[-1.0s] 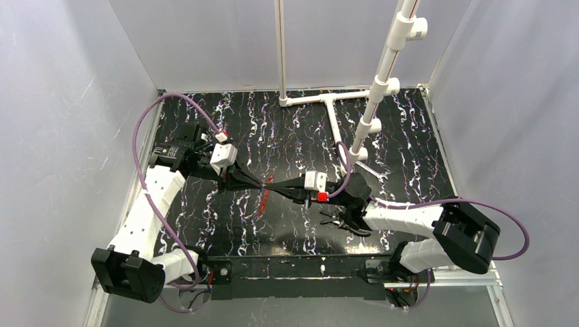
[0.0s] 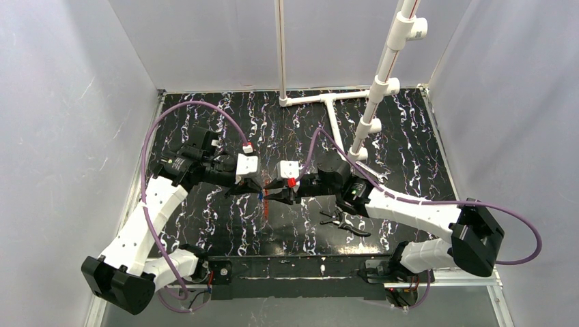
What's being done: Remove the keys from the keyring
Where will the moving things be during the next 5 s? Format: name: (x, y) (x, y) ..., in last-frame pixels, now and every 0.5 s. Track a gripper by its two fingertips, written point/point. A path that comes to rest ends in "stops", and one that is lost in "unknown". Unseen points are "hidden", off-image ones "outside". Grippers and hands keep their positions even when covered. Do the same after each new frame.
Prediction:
red-handled metal keyring holder: (266, 202) (265, 202) (266, 200) (267, 196) (266, 194) (267, 195) (268, 192) (274, 194) (273, 194) (272, 183) (276, 176)
key with blue tag: (261, 194) (260, 197) (261, 195) (262, 191) (262, 190) (262, 198) (259, 230) (259, 245) stops
robot's left gripper: (263, 190)/(263, 190) (263, 194)/(263, 194) (262, 189)/(262, 197) (258, 185)/(258, 192) (260, 185)/(260, 185) (263, 185)/(263, 186) (252, 177)/(252, 177) (249, 176)/(251, 188) (264, 181)/(271, 193) (271, 187)/(272, 189) (268, 172)/(269, 175)
robot's right gripper: (264, 198)/(263, 189) (262, 195)/(262, 188) (262, 189)/(262, 189) (263, 185)/(263, 185) (264, 184)/(264, 184) (264, 183)/(264, 183) (267, 179)/(267, 179) (275, 183)/(275, 183) (274, 181)/(274, 181) (275, 179)/(275, 179) (276, 197)/(283, 170)

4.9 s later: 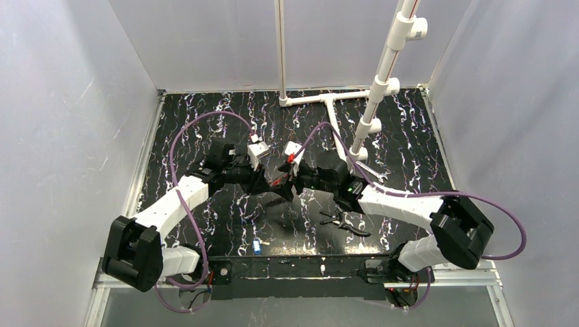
red-handled metal keyring holder: (275, 183) (279, 161) (288, 170) stops
key with blue tag: (259, 245) (259, 245) (259, 245) (259, 245) (259, 245) (259, 246) (258, 247) (258, 232) (245, 186) (243, 179) (241, 177)
robot's left gripper: (270, 185)/(271, 188) (268, 161)/(269, 164) (279, 169)/(280, 178) (266, 174)/(264, 193) (255, 236)/(247, 245) (263, 237)/(257, 242) (258, 242)/(257, 243) (249, 216)/(249, 216) (236, 175)/(236, 175) (233, 169)/(234, 189) (224, 162)/(234, 183)
robot's right gripper: (270, 188)/(279, 169) (289, 209)/(292, 179) (298, 216)/(301, 187) (300, 216)/(304, 187) (301, 220)/(305, 191) (303, 222)/(306, 194) (303, 222)/(307, 194) (303, 222)/(307, 194) (303, 220)/(308, 193) (303, 218)/(311, 192) (316, 204)/(327, 178)

